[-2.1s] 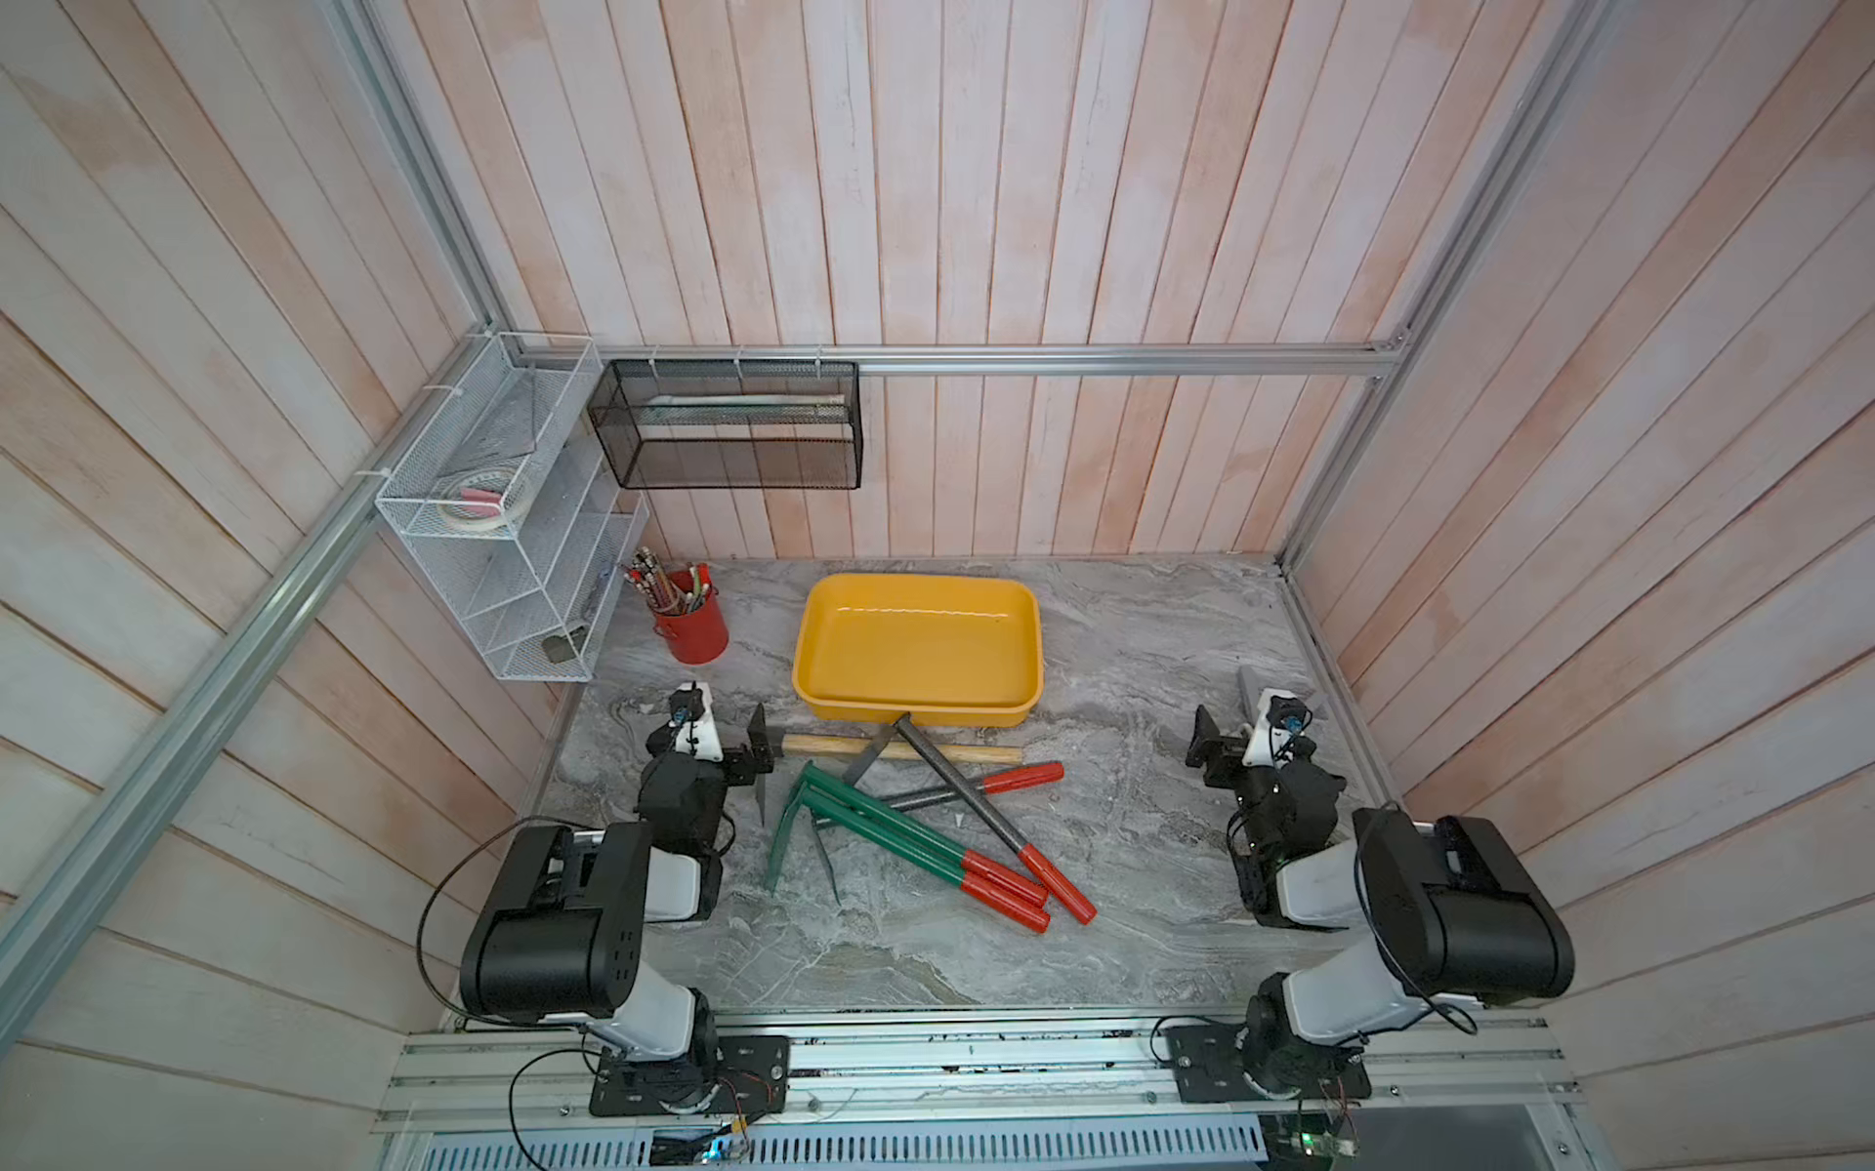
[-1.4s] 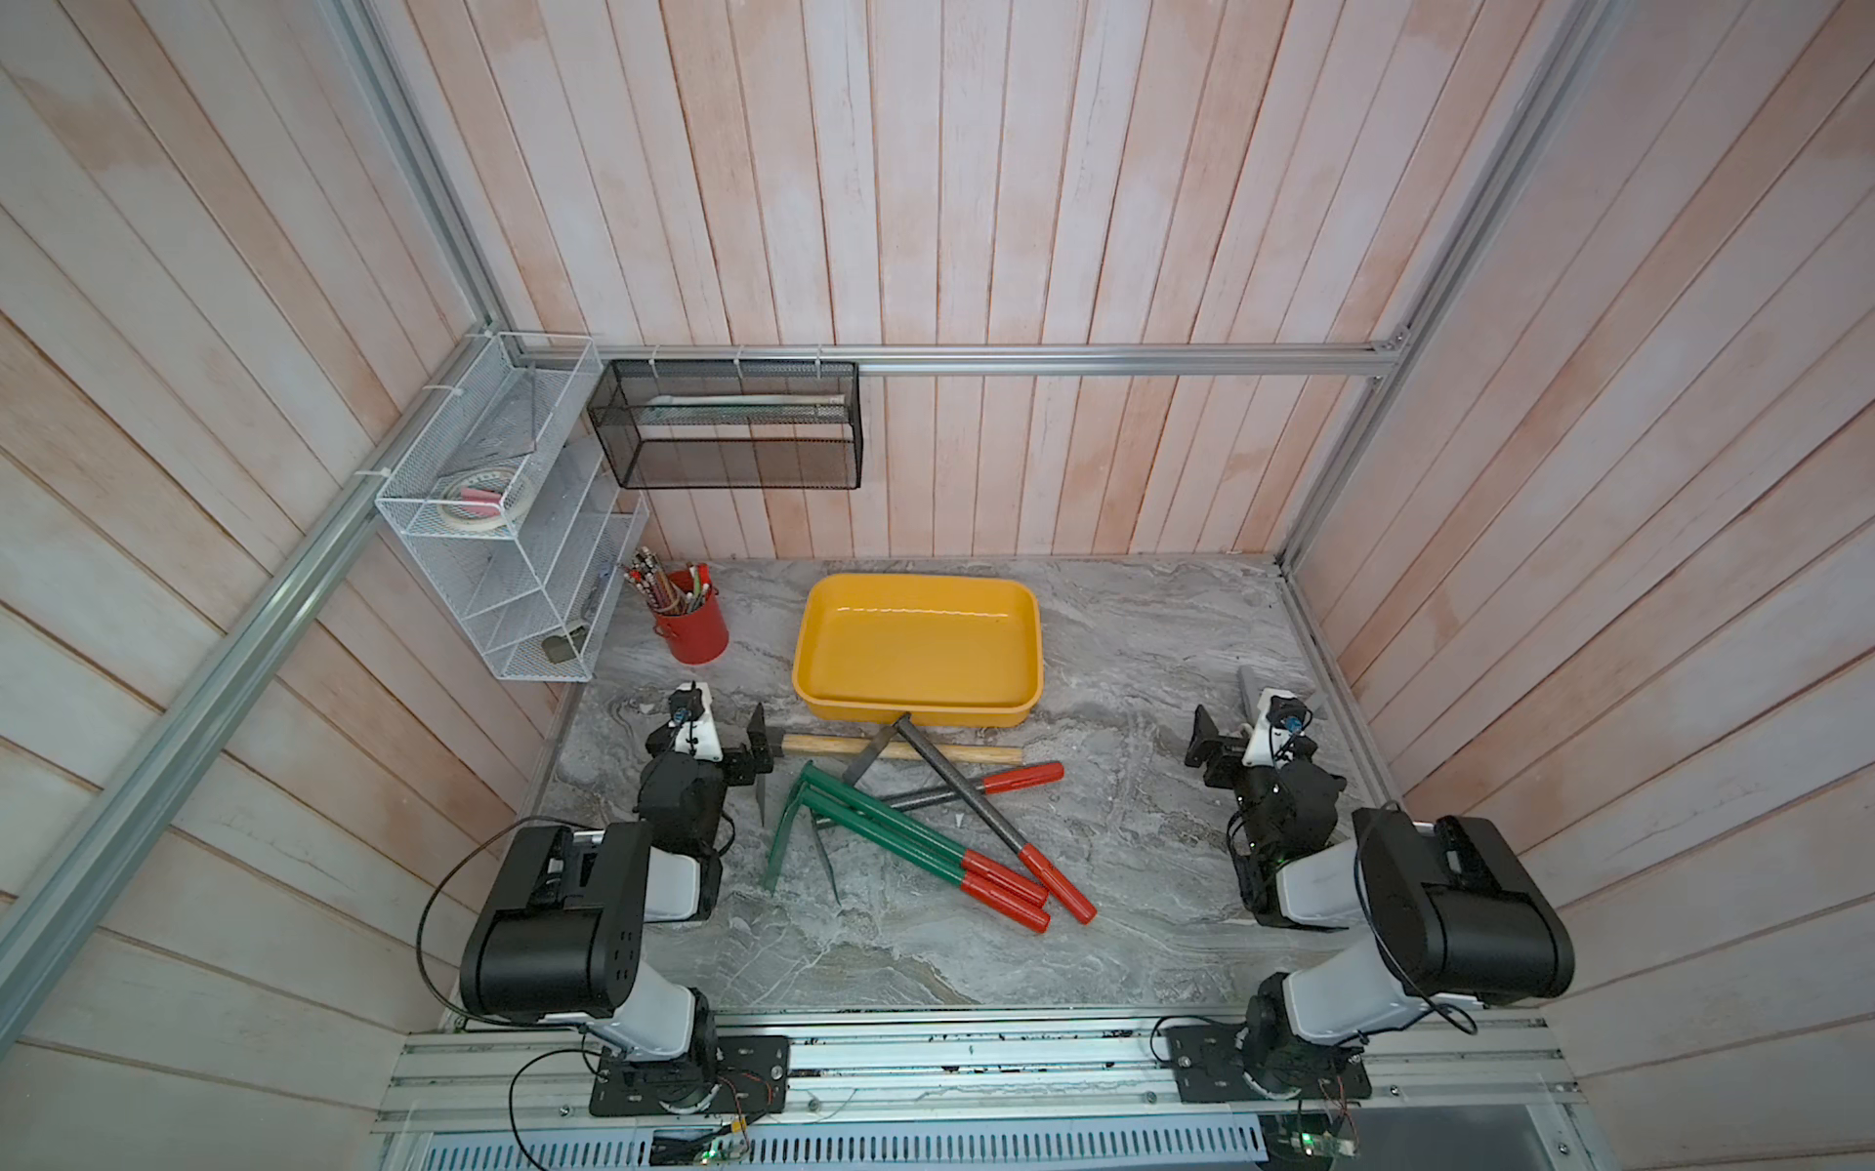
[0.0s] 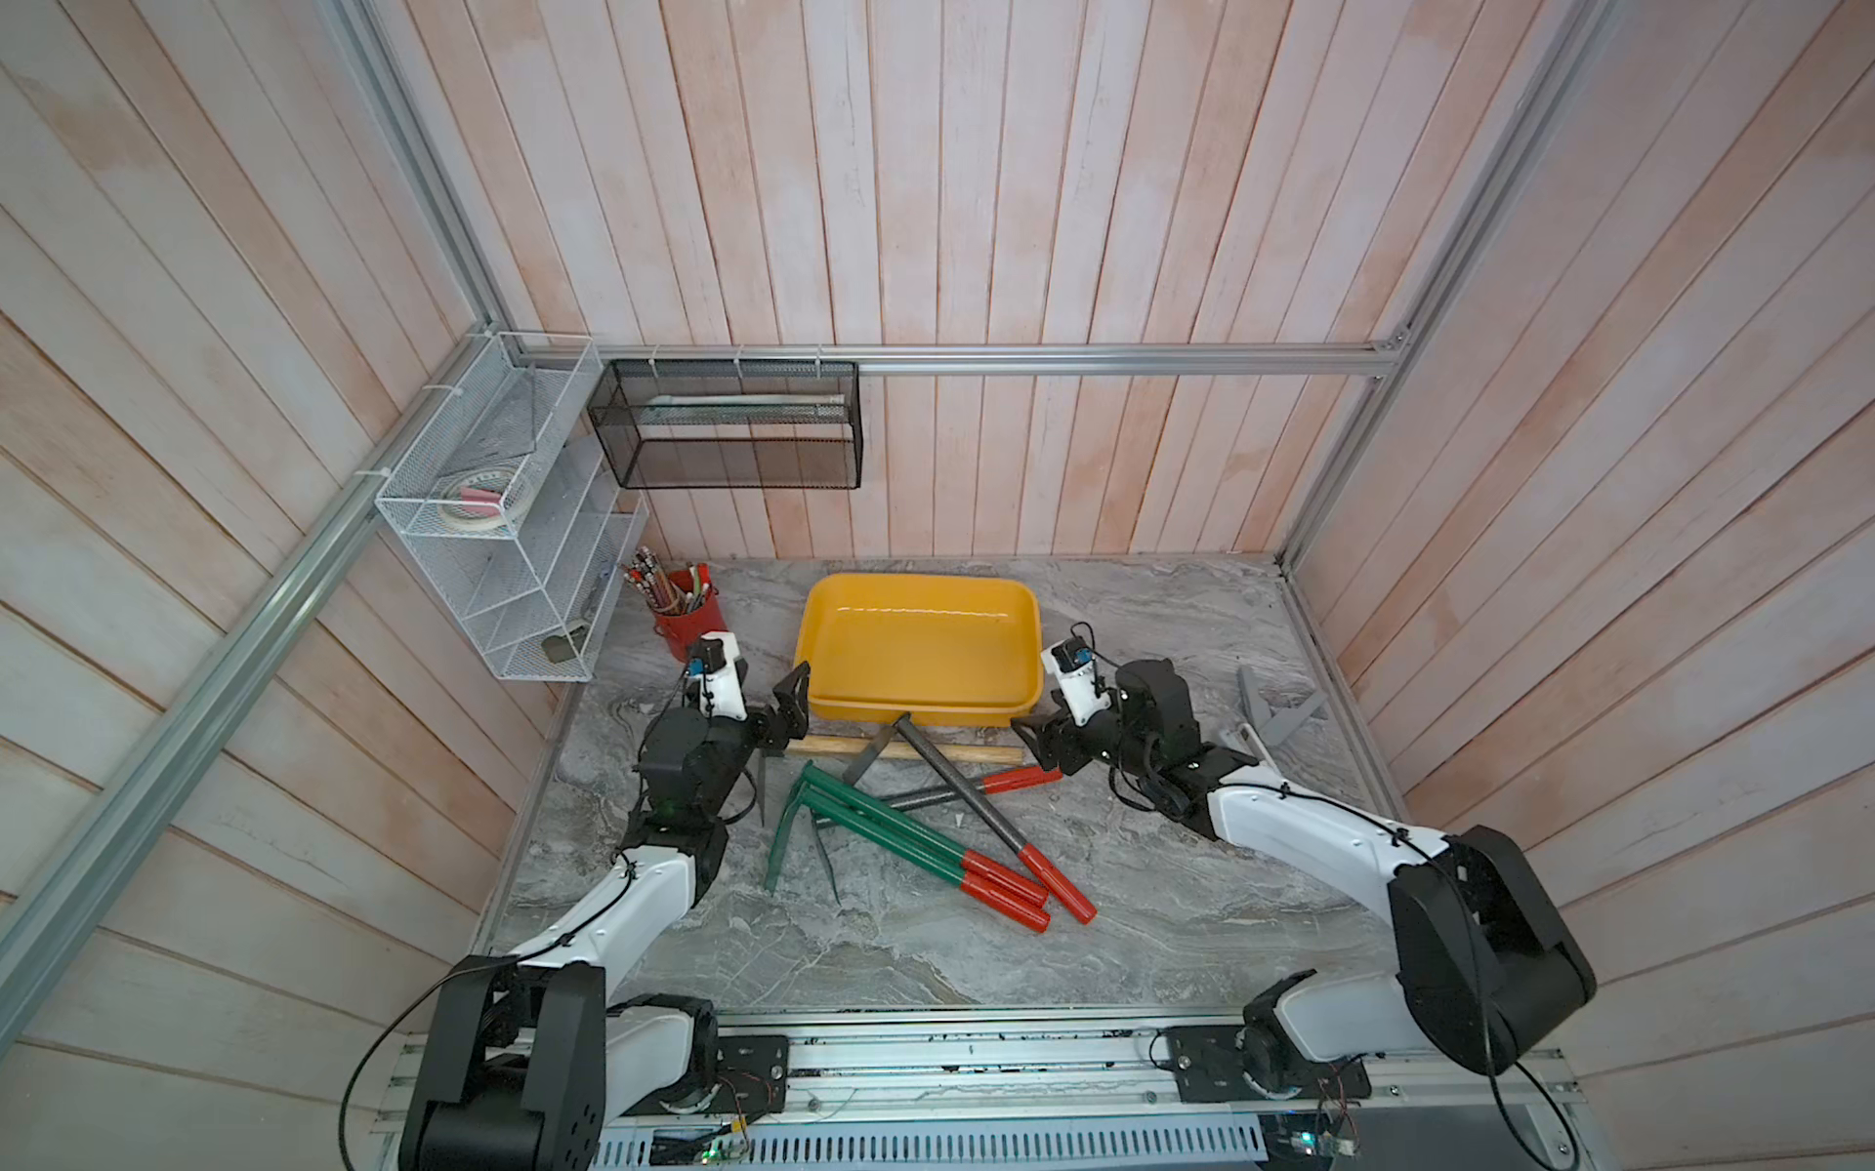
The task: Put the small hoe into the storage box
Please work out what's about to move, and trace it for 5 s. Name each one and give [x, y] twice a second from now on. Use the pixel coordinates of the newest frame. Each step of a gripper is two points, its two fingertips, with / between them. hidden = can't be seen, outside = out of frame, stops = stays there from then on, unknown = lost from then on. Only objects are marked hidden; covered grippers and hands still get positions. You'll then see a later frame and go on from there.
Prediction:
gray hoe with red grip: [981, 811] [981, 811] [981, 811] [981, 811] [985, 808] [994, 804] [1016, 783] [1034, 696] [1018, 649] [1004, 619] [997, 620]
robot's left gripper: [747, 663]/[807, 666] [795, 674]/[851, 686] [790, 675]/[847, 685] [792, 680]/[848, 689] [791, 684]/[847, 692] [790, 683]/[846, 691] [789, 681]/[846, 689] [831, 660]/[879, 679] [928, 695]/[950, 721] [974, 693]/[991, 720] [996, 691]/[1010, 715]
robot's right gripper: [1015, 722]/[1053, 697] [973, 780]/[1007, 757] [963, 767]/[997, 744] [943, 778]/[975, 755] [946, 780]/[967, 764] [948, 777]/[958, 769] [968, 757]/[978, 747] [1022, 642]/[1035, 642] [1024, 579]/[1033, 584] [1001, 575]/[1009, 578] [990, 576]/[996, 579]

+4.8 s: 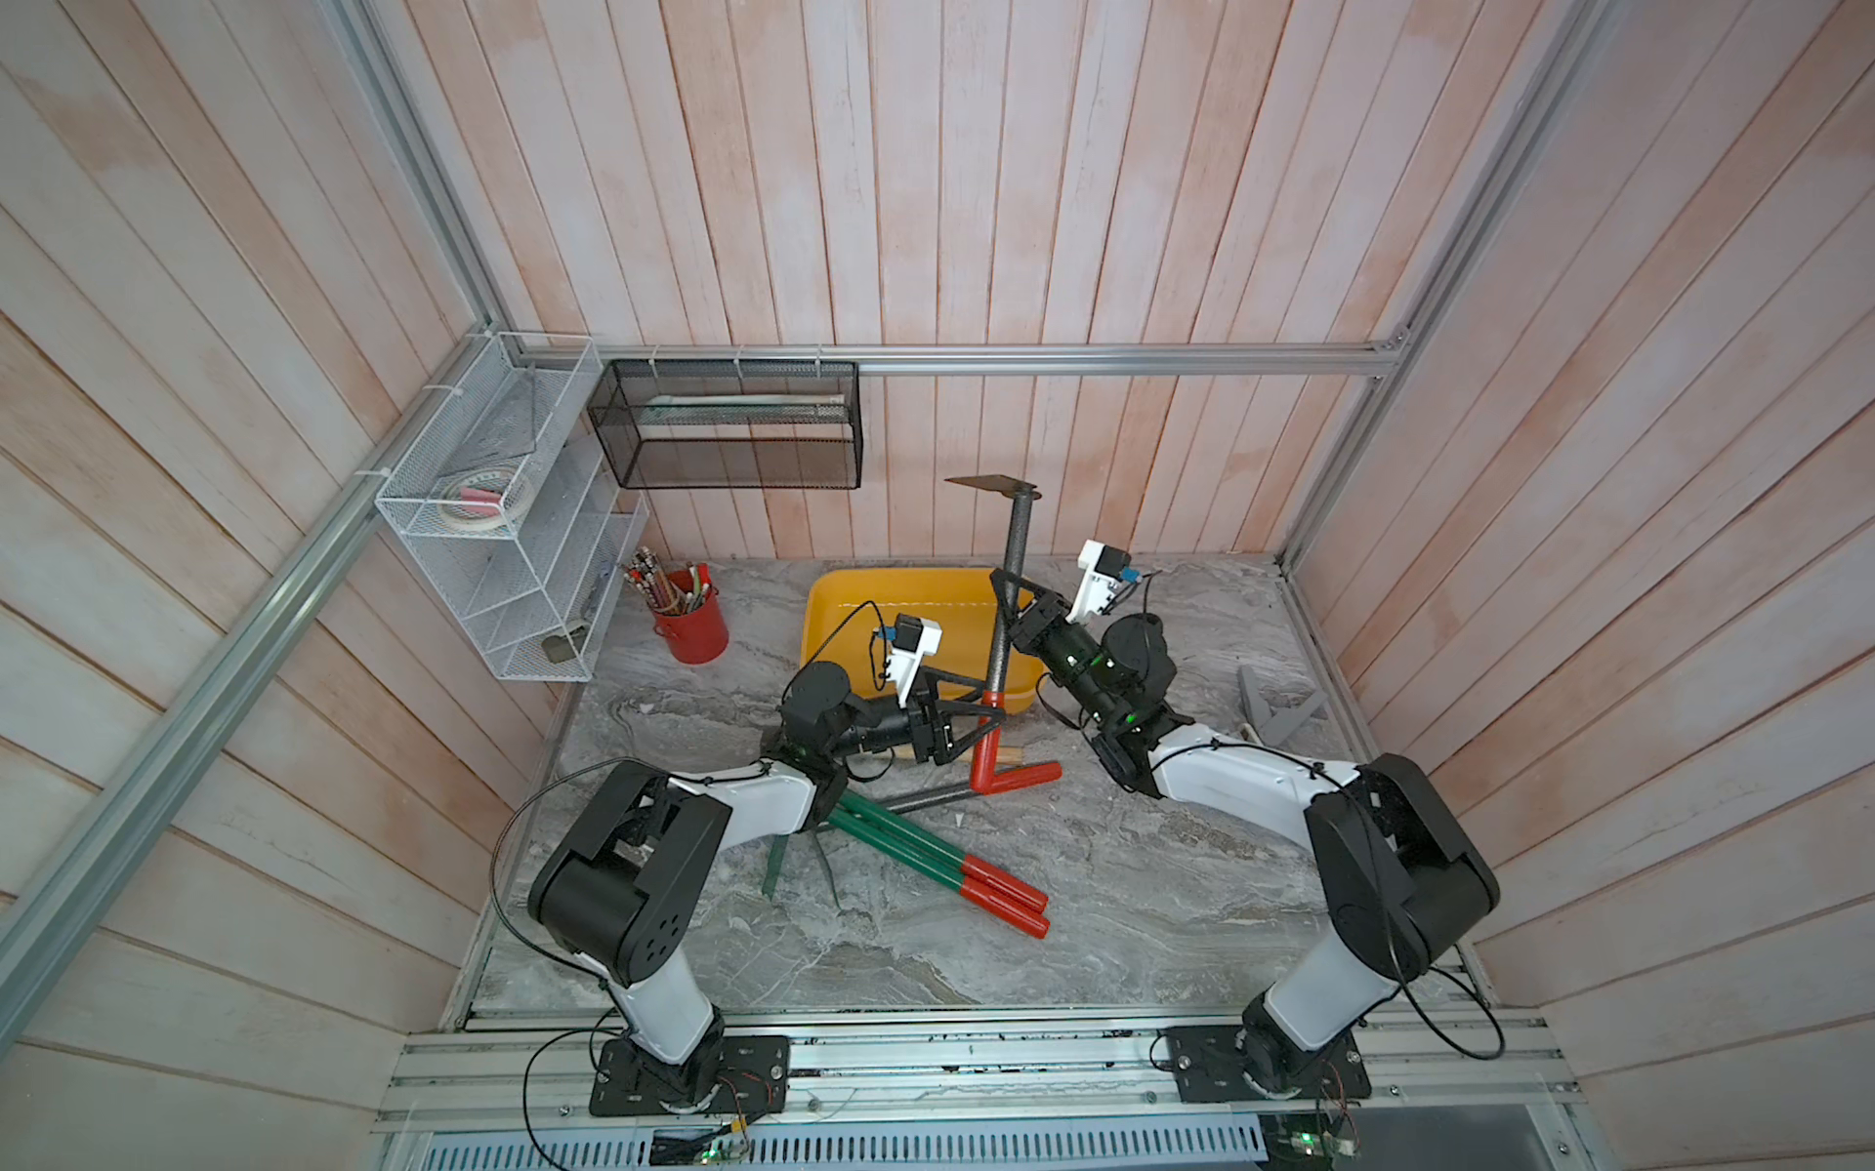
gray hoe with red grip: [999, 618] [993, 624] [998, 626] [1001, 634] [1001, 647] [1000, 662] [999, 676] [990, 676] [979, 676] [960, 662] [931, 665]
robot's left gripper: [988, 687]/[1004, 715] [998, 693]/[1007, 707] [1003, 692]/[1008, 698] [1002, 701]/[1009, 708] [967, 687]/[979, 696] [961, 705]/[973, 716] [973, 683]/[992, 708] [978, 682]/[995, 706] [982, 704]/[987, 711] [954, 678]/[963, 685] [891, 674]/[904, 681]
robot's right gripper: [995, 572]/[1002, 575] [990, 577]/[995, 580] [993, 573]/[997, 574] [1005, 587]/[1009, 588] [1008, 608]/[1015, 612] [1007, 625]/[1008, 627] [1006, 634]/[1007, 635] [989, 635]/[990, 635] [982, 637]/[982, 636] [997, 646]/[999, 643] [1031, 610]/[1048, 606]

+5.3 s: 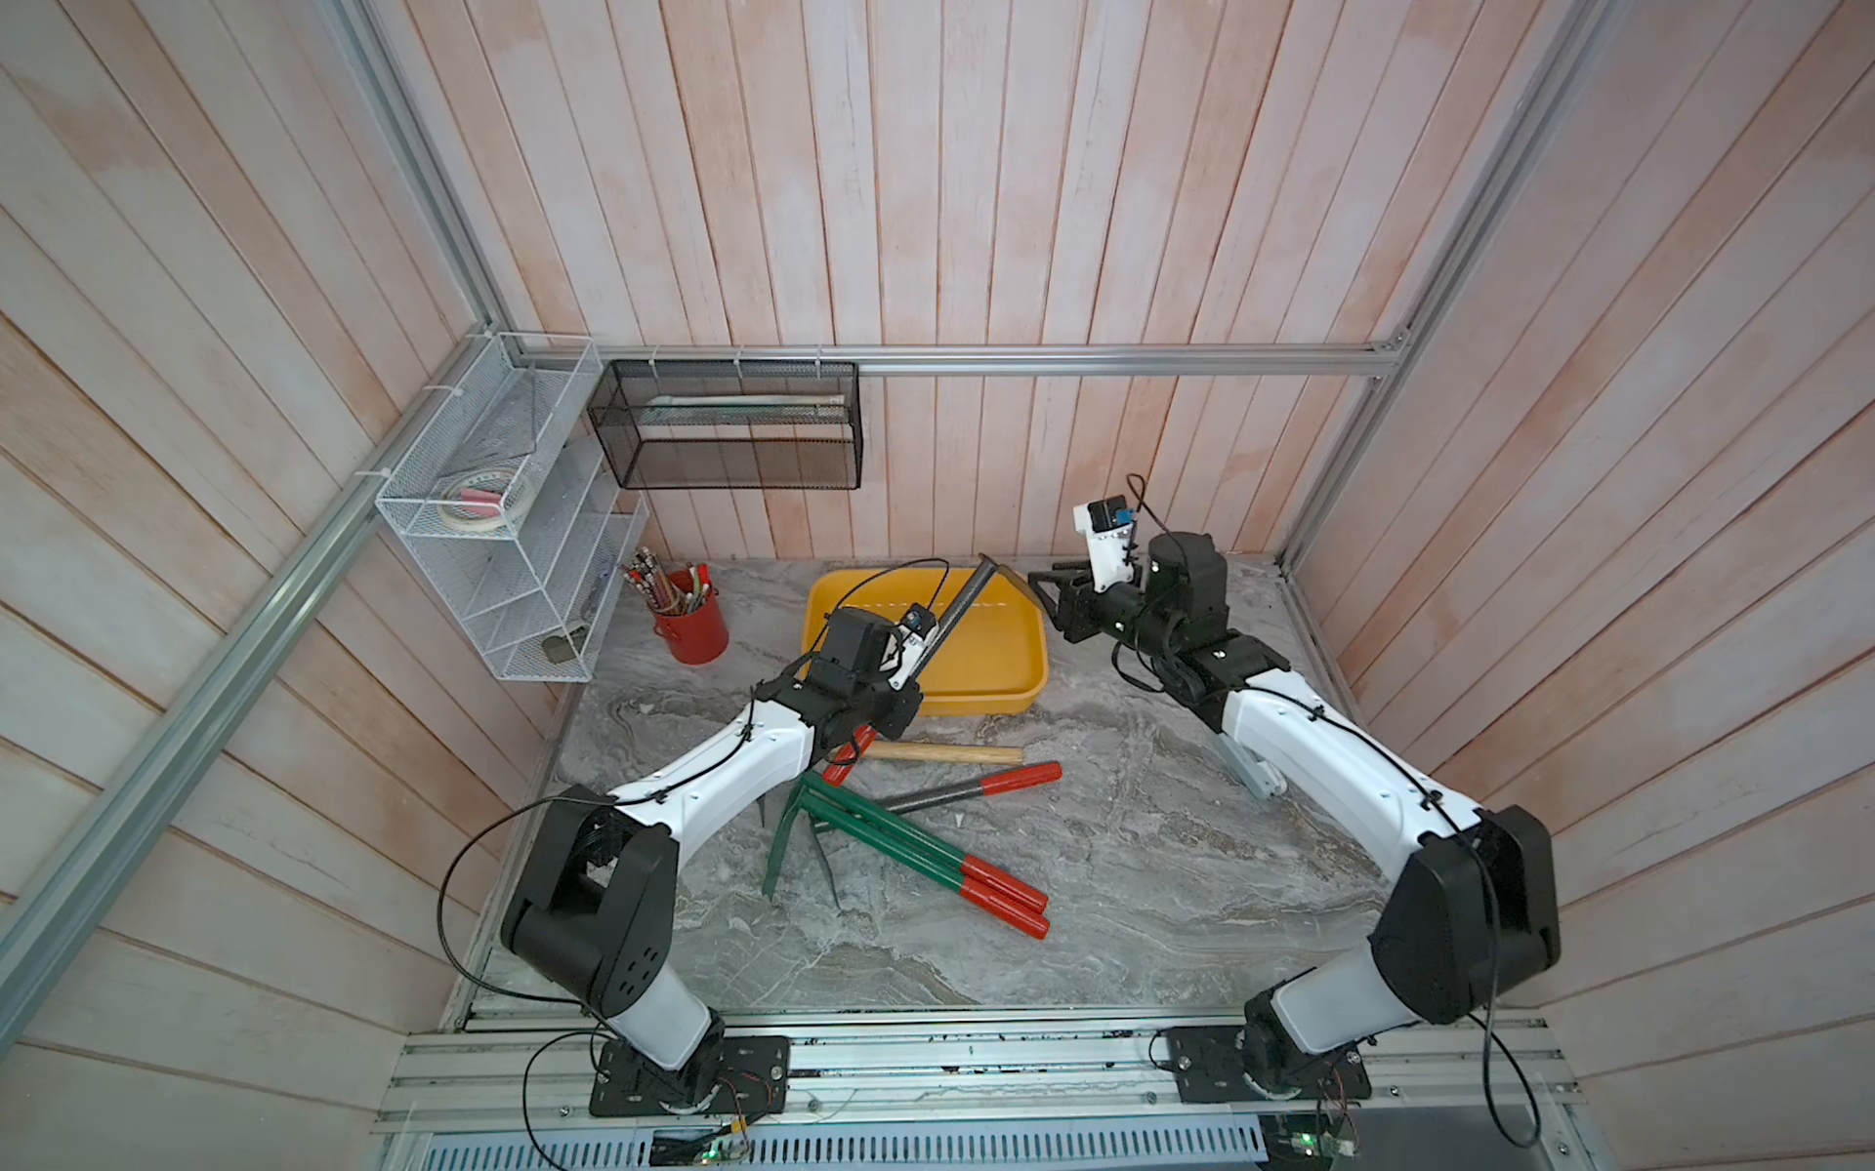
gray hoe with red grip: [914, 667] [913, 678] [908, 633] [910, 586] [920, 598] stops
robot's left gripper: [901, 681]/[913, 690] [899, 690]/[911, 700] [885, 652]/[924, 682] [827, 601]/[900, 631] [826, 605]/[897, 633] [831, 611]/[901, 640] [836, 617]/[904, 645] [822, 636]/[880, 645] [775, 637]/[832, 630] stops
robot's right gripper: [1030, 578]/[1052, 570] [1019, 604]/[1037, 596] [1022, 622]/[1023, 622] [1005, 584]/[1006, 584] [1015, 604]/[1016, 604] [1016, 615]/[1018, 615] [1020, 594]/[1038, 594] [947, 698]/[965, 686] [894, 797]/[909, 782] [877, 815]/[892, 799] [866, 799]/[878, 787]

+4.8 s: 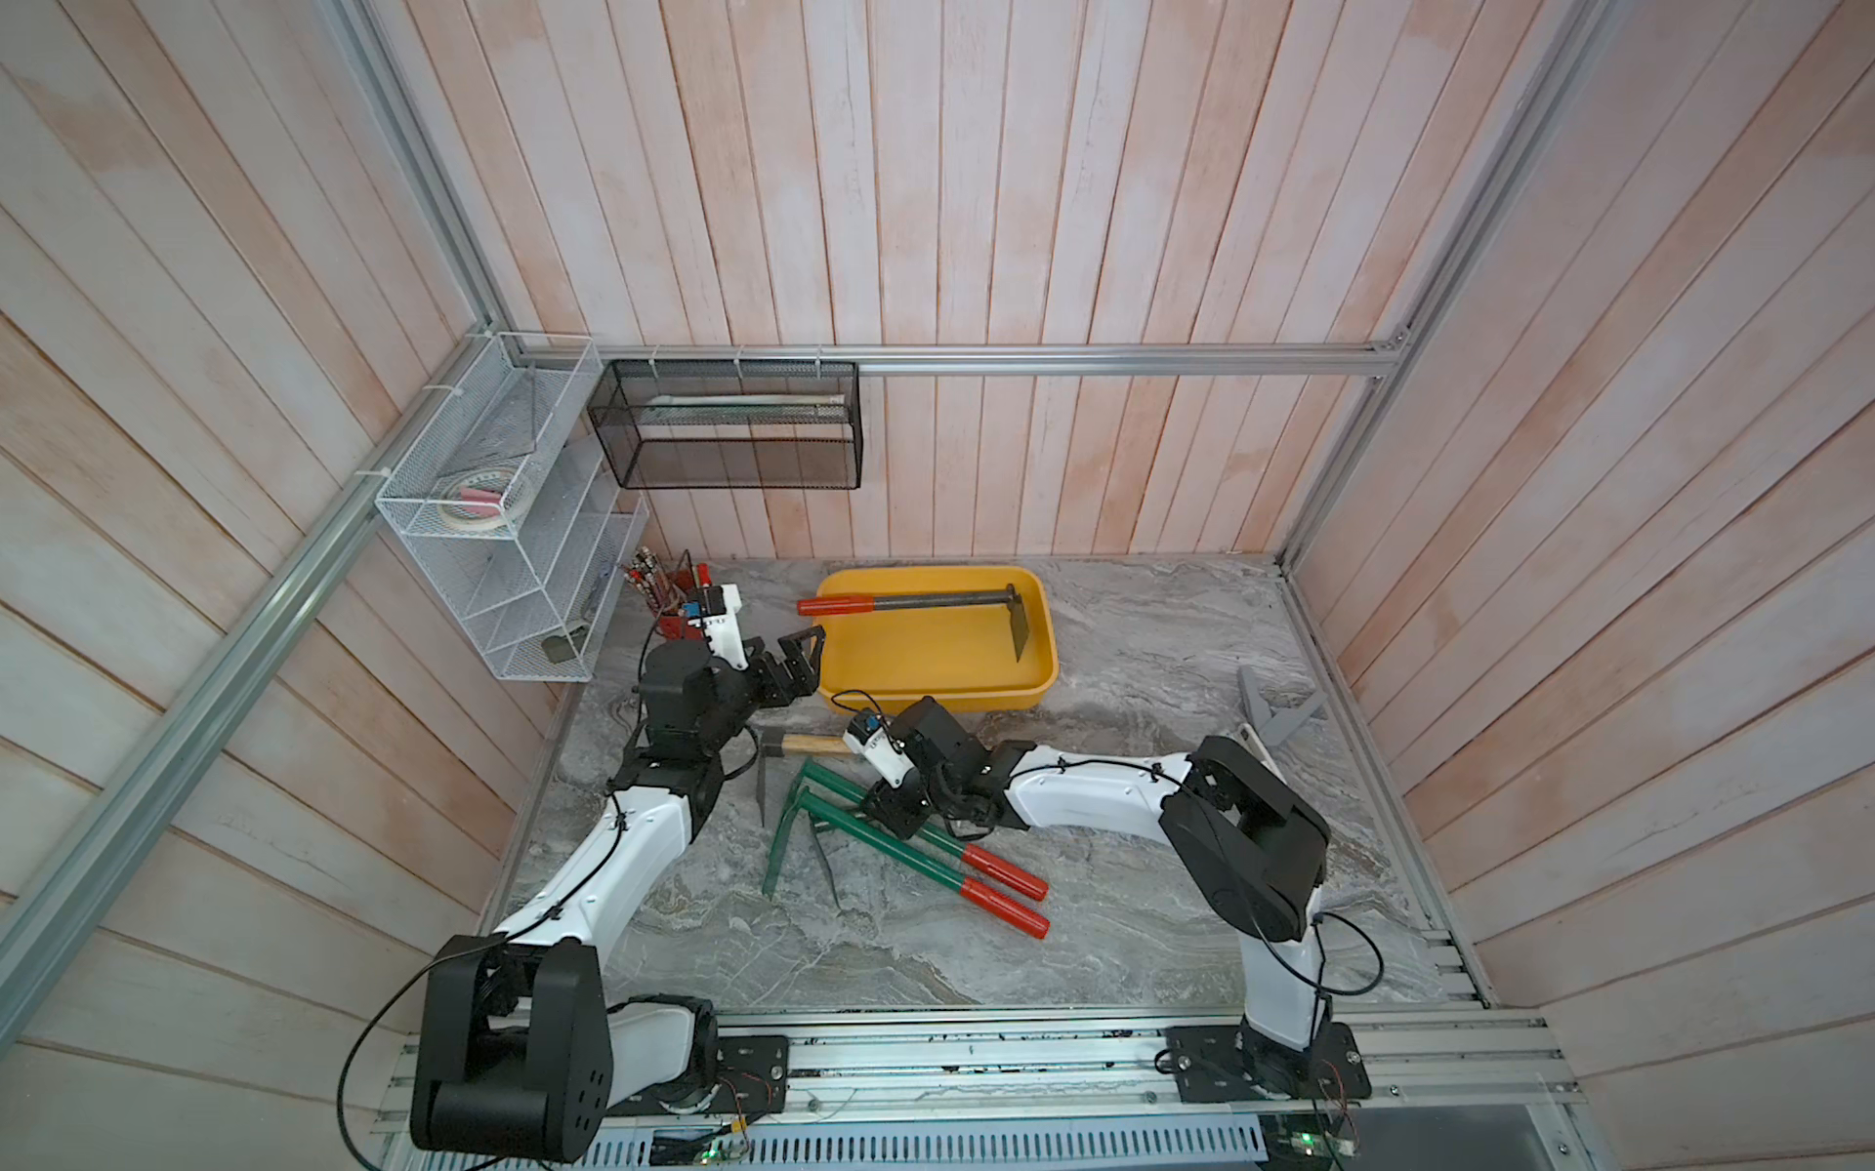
green hoe with red grip: [911, 826] [904, 819] [908, 814] [952, 800] [994, 714] [985, 650] [971, 619] [966, 615] [964, 610] [964, 606] [950, 601]
green hoe with red grip: [905, 858] [905, 858] [911, 861] [935, 873] stops
robot's left gripper: [763, 641]/[821, 632] [762, 642]/[820, 633] [762, 644]/[820, 636] [763, 644]/[821, 637] [785, 639]/[838, 639] [872, 655]/[900, 670] [941, 661]/[961, 677] [959, 651]/[976, 659] [987, 654]/[994, 660] [991, 653]/[994, 655] [970, 651]/[979, 653]
robot's right gripper: [863, 807]/[877, 792] [863, 793]/[874, 783] [860, 789]/[870, 780] [915, 768]/[926, 759] [961, 680]/[972, 676] [970, 586]/[977, 586] [956, 563]/[961, 564] [954, 559]/[958, 559] [950, 555]/[953, 556] [951, 555]/[954, 554] [974, 569]/[981, 570]

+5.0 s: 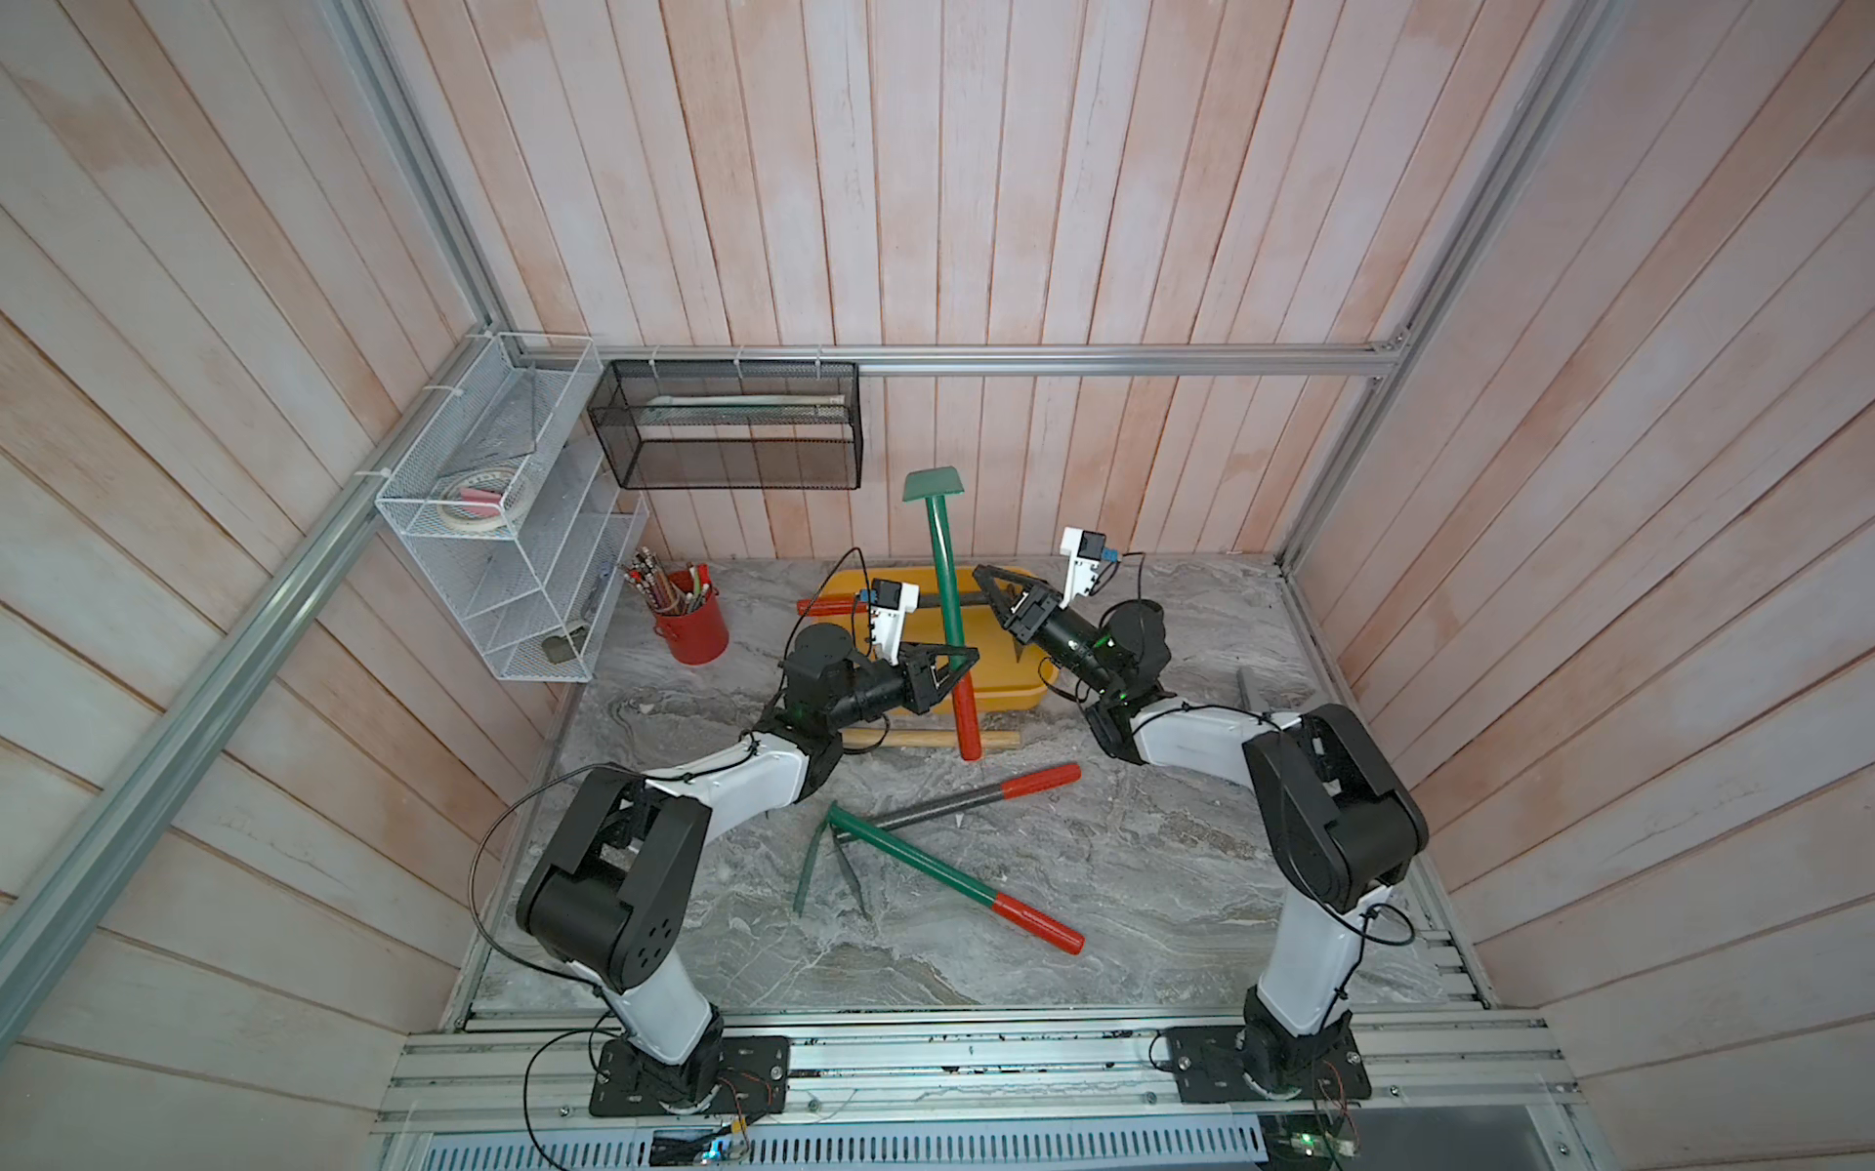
green hoe with red grip: [949, 600] [926, 635] [925, 669] [917, 647] [914, 647] [914, 647] [914, 647] [914, 645] [919, 636] [925, 622] [926, 612]
robot's left gripper: [968, 651]/[977, 654] [892, 650]/[907, 655] [891, 648]/[892, 648] [874, 650]/[880, 652] [847, 637]/[884, 648] stops
robot's right gripper: [977, 570]/[984, 571] [1036, 533]/[1057, 532] [1018, 574]/[1040, 569] [998, 587]/[1021, 579] [998, 603]/[1021, 593] [994, 623]/[1018, 612] [995, 625]/[1003, 621] [999, 622]/[1001, 621] [1018, 620]/[1019, 619] [1033, 606]/[1035, 606] [1027, 604]/[1028, 604]

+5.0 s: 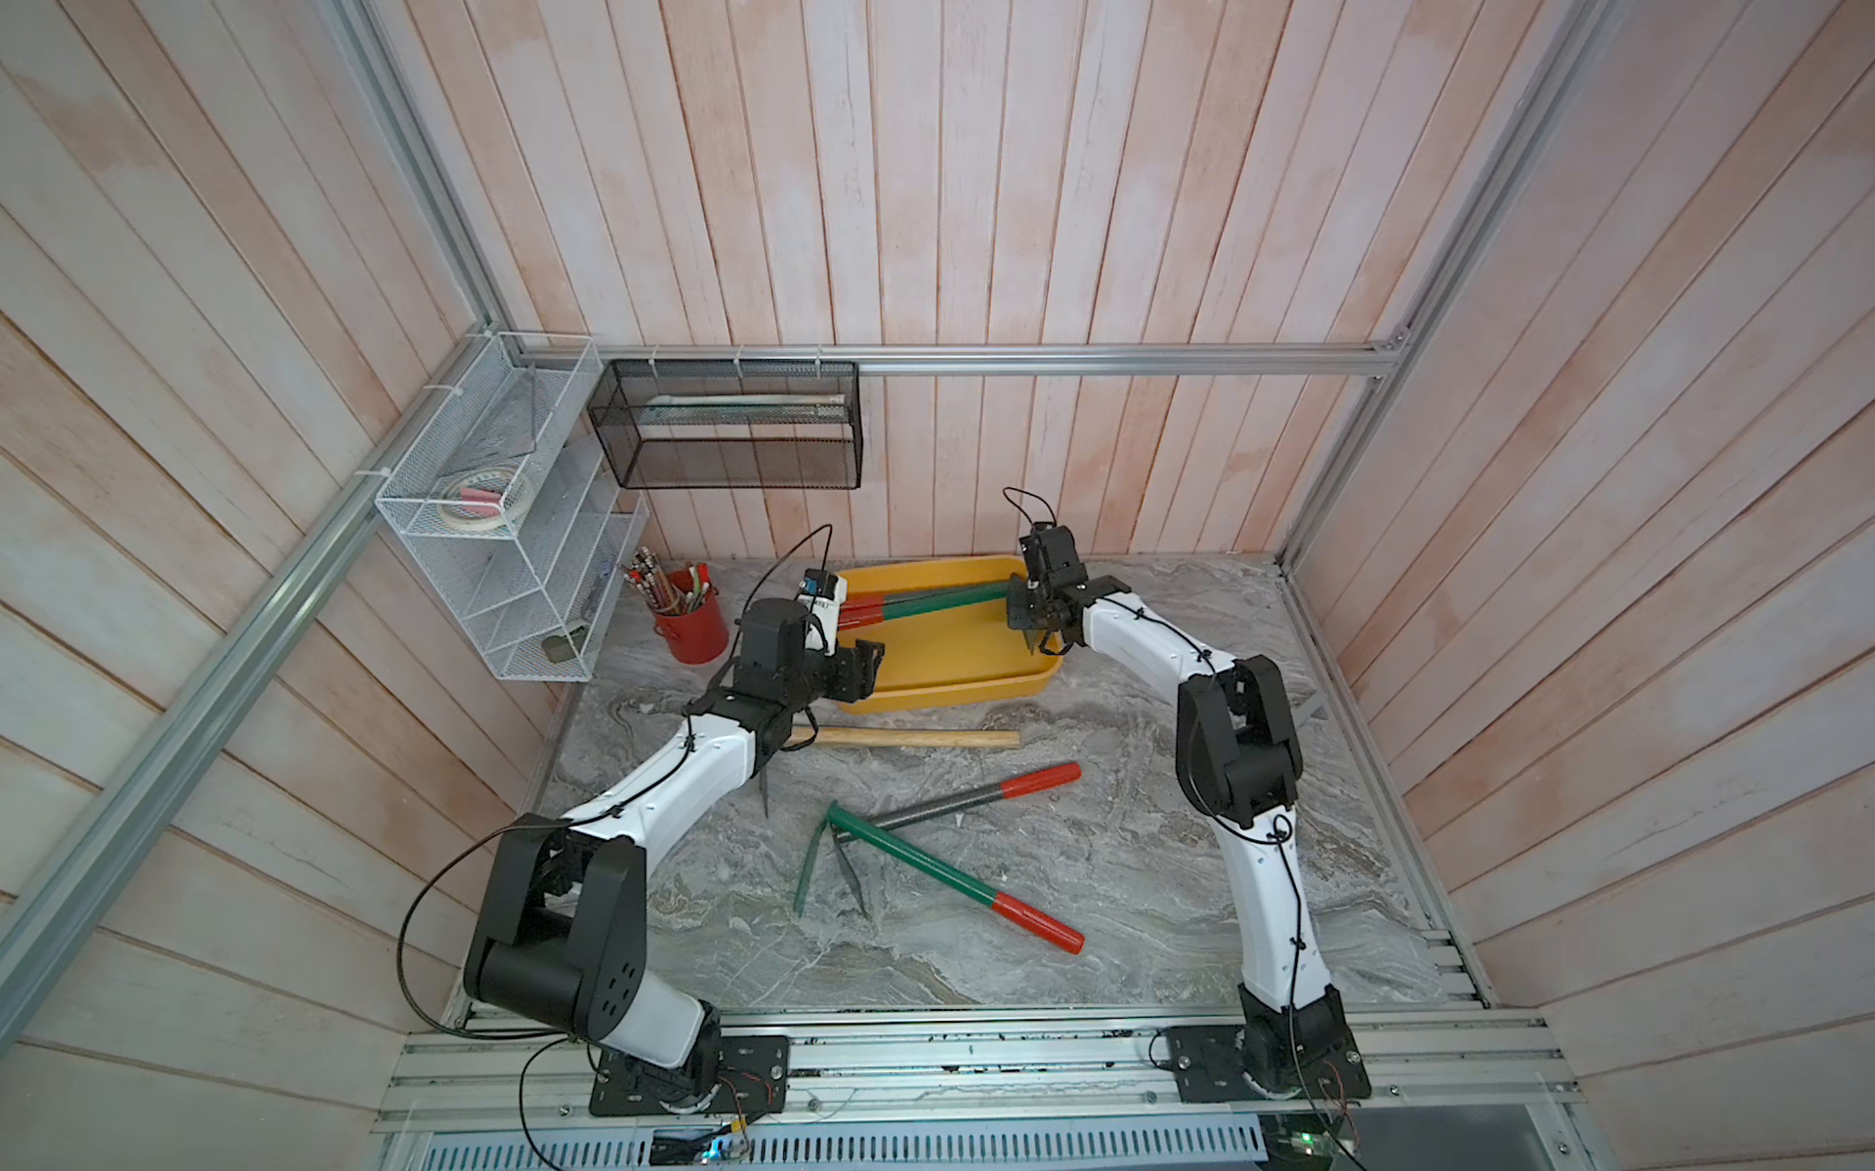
green hoe with red grip: [941, 875] [941, 875] [941, 875] [941, 875] [941, 875] [941, 875] [941, 875] [955, 835] [1010, 681] [1006, 618] [1000, 603]
robot's left gripper: [839, 643]/[883, 650] [839, 646]/[883, 653] [839, 646]/[883, 653] [834, 642]/[876, 644] [821, 641]/[860, 638] [815, 644]/[855, 641] [813, 645]/[853, 642] [810, 646]/[851, 642] [818, 633]/[858, 635] [907, 646]/[935, 660] [935, 646]/[958, 660]
robot's right gripper: [1027, 604]/[1028, 604] [1025, 618]/[1026, 618] [1015, 605]/[1029, 605] [1017, 590]/[1048, 582] [928, 818]/[951, 793] [914, 859]/[935, 833] [914, 874]/[927, 858] [924, 850]/[934, 840] [990, 658]/[1002, 654] [983, 590]/[993, 588] [980, 567]/[988, 565]

